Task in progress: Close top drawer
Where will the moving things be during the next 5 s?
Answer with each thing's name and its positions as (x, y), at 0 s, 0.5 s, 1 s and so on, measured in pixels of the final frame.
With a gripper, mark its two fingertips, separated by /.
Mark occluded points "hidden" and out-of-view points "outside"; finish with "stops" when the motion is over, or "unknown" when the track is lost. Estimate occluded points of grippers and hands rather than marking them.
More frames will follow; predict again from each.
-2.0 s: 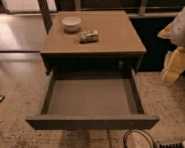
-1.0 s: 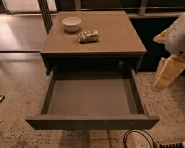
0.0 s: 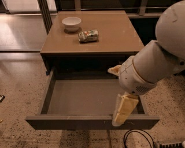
grey top drawer: (92, 98) (92, 98) (92, 98) (92, 98) (92, 98) (92, 98) (92, 98) (92, 98) (92, 96) (93, 93) (93, 89)
robot gripper with yellow fingers: (108, 71)/(115, 125) (97, 98)/(101, 131) (89, 119)/(91, 132) (84, 131)/(84, 134) (82, 132)/(83, 135) (80, 133)/(80, 136) (75, 136)/(75, 140) (72, 133)/(73, 136) (73, 128)/(74, 131) (76, 123)/(77, 126) (81, 120)/(81, 122)

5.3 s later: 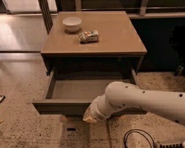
grey top drawer: (93, 86) (93, 84) (93, 81) (92, 79) (92, 76) (92, 74) (92, 74) (92, 72) (92, 69) (92, 65) (92, 63)
robot gripper with yellow fingers: (83, 117)/(84, 120) (91, 111)/(92, 114) (99, 105)/(99, 107) (105, 99)/(106, 102) (108, 95)/(109, 98) (110, 93)/(111, 95) (110, 91)/(111, 94) (113, 86)/(113, 89) (115, 82)/(115, 84) (118, 79)/(118, 81) (122, 76)/(122, 78)

